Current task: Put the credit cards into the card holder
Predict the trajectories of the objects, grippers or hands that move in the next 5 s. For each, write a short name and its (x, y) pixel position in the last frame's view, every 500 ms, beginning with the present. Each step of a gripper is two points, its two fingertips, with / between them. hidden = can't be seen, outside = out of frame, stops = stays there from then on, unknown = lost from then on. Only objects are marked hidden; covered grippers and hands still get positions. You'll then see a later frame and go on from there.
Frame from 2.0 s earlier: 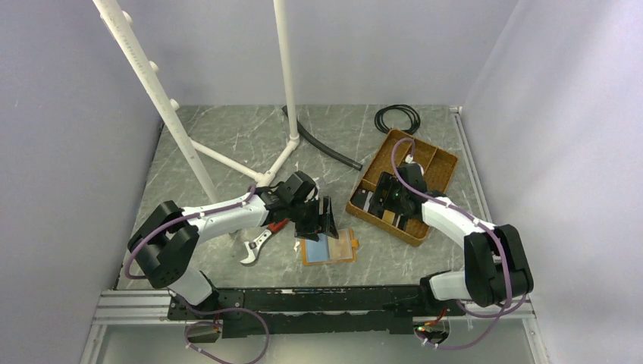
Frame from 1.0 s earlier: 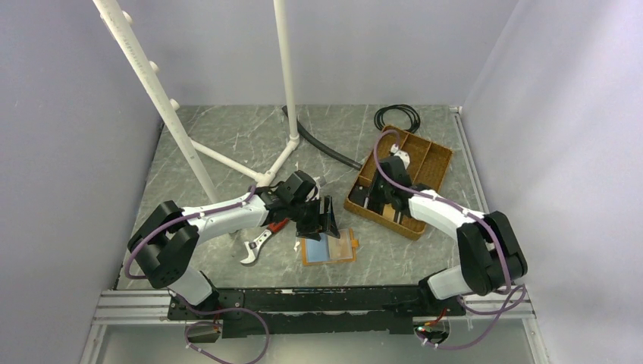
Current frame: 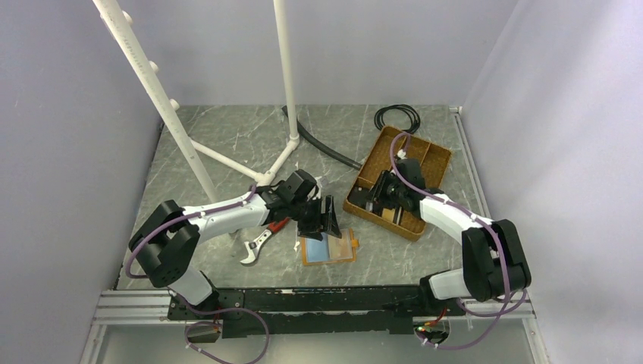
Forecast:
robot's right gripper: (365, 198)/(371, 201) (362, 199)/(369, 202) (363, 199)/(368, 201) (365, 199)/(367, 200) (364, 198)/(366, 199) (361, 196)/(364, 198) (354, 196)/(369, 204) (354, 196)/(363, 202) (354, 194)/(364, 200) (370, 199)/(392, 209) (371, 203)/(395, 214)

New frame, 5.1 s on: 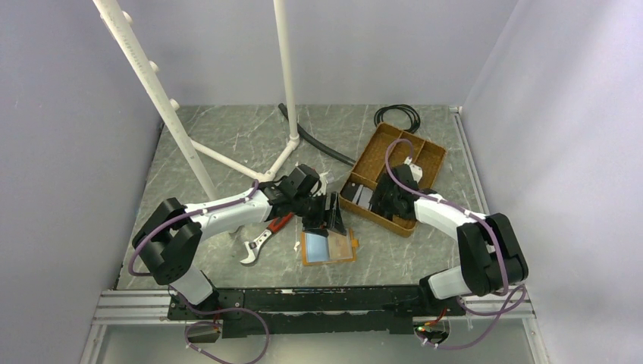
brown wicker tray: (393, 178) (391, 178) (389, 177) (389, 177) (386, 175) (381, 172) stops
black corrugated hose: (313, 141) (312, 140) (311, 139) (310, 139) (307, 138) (301, 135) stops
robot's left gripper: (329, 234)/(345, 233) (329, 233)/(345, 231) (340, 211)/(357, 211) (365, 192)/(371, 192) (360, 198)/(360, 198) stops
robot's right gripper: (373, 202)/(393, 211) (385, 207)/(385, 207) (387, 203)/(388, 204) (375, 204)/(389, 213) (372, 202)/(381, 209) (372, 197)/(376, 200) (373, 194)/(377, 197) (374, 198)/(377, 200) (372, 197)/(376, 199) (369, 192)/(373, 195) (370, 191)/(372, 192)

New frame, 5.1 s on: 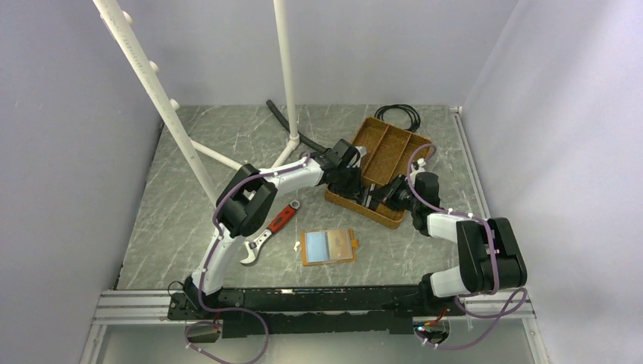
gold credit card with black stripe: hidden hidden hidden (339, 209) (328, 208) (320, 223) (317, 242) (320, 247) (323, 248) (327, 245) (330, 245)
pile of black and grey cards: (367, 197) (364, 196) (357, 193) (351, 190) stops
robot's left gripper: (362, 201)/(362, 201) (360, 201)/(361, 201) (339, 191)/(360, 190) (314, 209)/(328, 202) (323, 207)/(326, 205) (314, 225)/(314, 225) (315, 241)/(315, 241) (317, 249)/(317, 249) (322, 245)/(322, 245) (323, 244)/(323, 244) (327, 244)/(327, 244)
robot's right gripper: (370, 192)/(371, 193) (383, 193)/(383, 193) (386, 186)/(386, 187) (345, 202)/(345, 202) (335, 200)/(335, 201) (341, 212)/(343, 212) (345, 234)/(345, 234) (345, 235)/(345, 235) (344, 235)/(344, 235) (343, 235)/(344, 235) (346, 237)/(351, 238)

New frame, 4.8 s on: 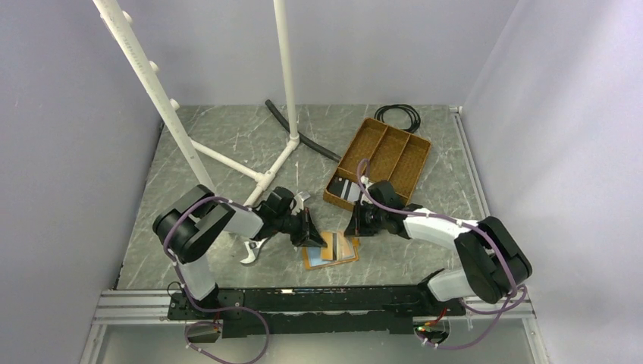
gold credit card with black stripe: (330, 246) (331, 243) (332, 240) (333, 240) (333, 240) (338, 240) stops
robot's left gripper: (326, 245)/(326, 245) (327, 242)/(327, 242) (326, 240)/(326, 240) (320, 236)/(332, 231) (326, 237)/(334, 235) (332, 237)/(344, 236) (336, 239)/(347, 238) (329, 243)/(342, 241) (336, 246)/(348, 244) (327, 246)/(341, 245) (339, 244)/(339, 244)
robot's right gripper: (344, 234)/(345, 234) (348, 246)/(356, 247) (348, 246)/(352, 247) (347, 247)/(351, 247) (348, 247)/(350, 247) (348, 247)/(353, 248) (350, 247)/(351, 247) (350, 246)/(360, 248) (348, 247)/(355, 248) (352, 244)/(363, 245) (357, 237)/(358, 237)

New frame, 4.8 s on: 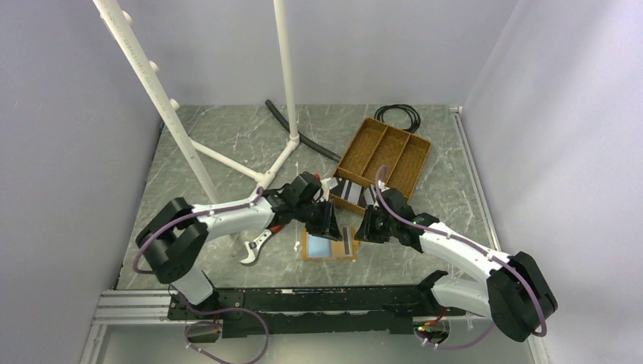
robot's left gripper: (339, 238)/(341, 238) (336, 247)/(336, 247) (330, 247)/(330, 247) (330, 248)/(330, 248) (329, 248)/(329, 248) (329, 247)/(329, 247) (326, 248)/(326, 248) (326, 248)/(326, 248) (326, 248)/(326, 248) (326, 248)/(326, 248) (314, 245)/(328, 245)
robot's right gripper: (356, 237)/(359, 237) (355, 237)/(357, 237) (363, 242)/(371, 245) (359, 244)/(375, 245) (355, 244)/(364, 244) (373, 228)/(378, 231) (349, 236)/(365, 236) (346, 240)/(361, 239) (360, 247)/(371, 247) (363, 244)/(370, 245) (363, 243)/(364, 243)

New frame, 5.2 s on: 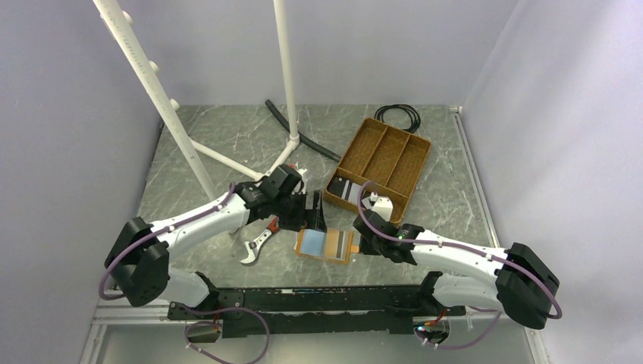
orange card holder: (325, 244) (324, 244) (337, 246) stops
robot's left gripper: (301, 229)/(325, 229) (296, 243)/(318, 240) (321, 234)/(337, 232) (336, 243)/(347, 240) (333, 248)/(333, 248) stops
robot's right gripper: (362, 244)/(362, 244) (359, 245)/(359, 245) (356, 247)/(357, 247) (359, 247)/(362, 248) (358, 246)/(361, 247) (358, 248)/(360, 248) (358, 250)/(358, 250) (347, 246)/(348, 246) (344, 243)/(345, 243) (342, 243)/(343, 243) (339, 243)/(339, 243)

